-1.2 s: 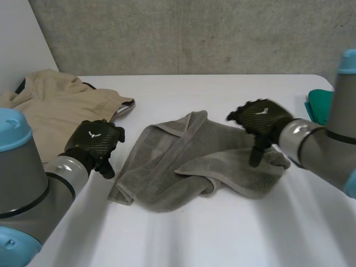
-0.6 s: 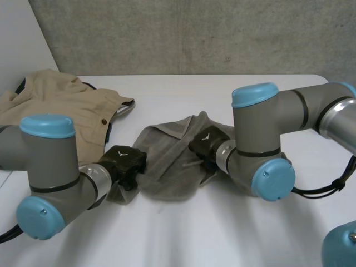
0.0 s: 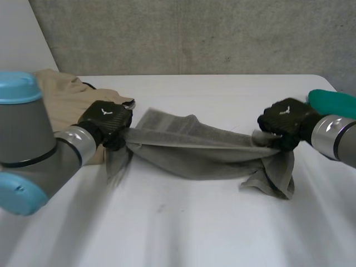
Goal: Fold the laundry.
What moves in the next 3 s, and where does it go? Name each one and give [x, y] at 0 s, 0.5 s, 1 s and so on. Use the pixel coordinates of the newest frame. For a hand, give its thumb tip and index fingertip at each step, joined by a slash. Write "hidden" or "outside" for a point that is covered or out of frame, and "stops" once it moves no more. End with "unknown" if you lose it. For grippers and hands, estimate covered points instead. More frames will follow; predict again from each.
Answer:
grey towel: [207, 153] [201, 34] [200, 68] [199, 102] [200, 130] [205, 117] [203, 51]
left robot hand: [120, 145]/[126, 131] outside outside outside [96, 142]/[104, 129] [68, 123]/[78, 109] outside
right robot hand: [274, 145]/[264, 130] outside outside outside [294, 148]/[283, 130] [355, 115]/[345, 102] outside

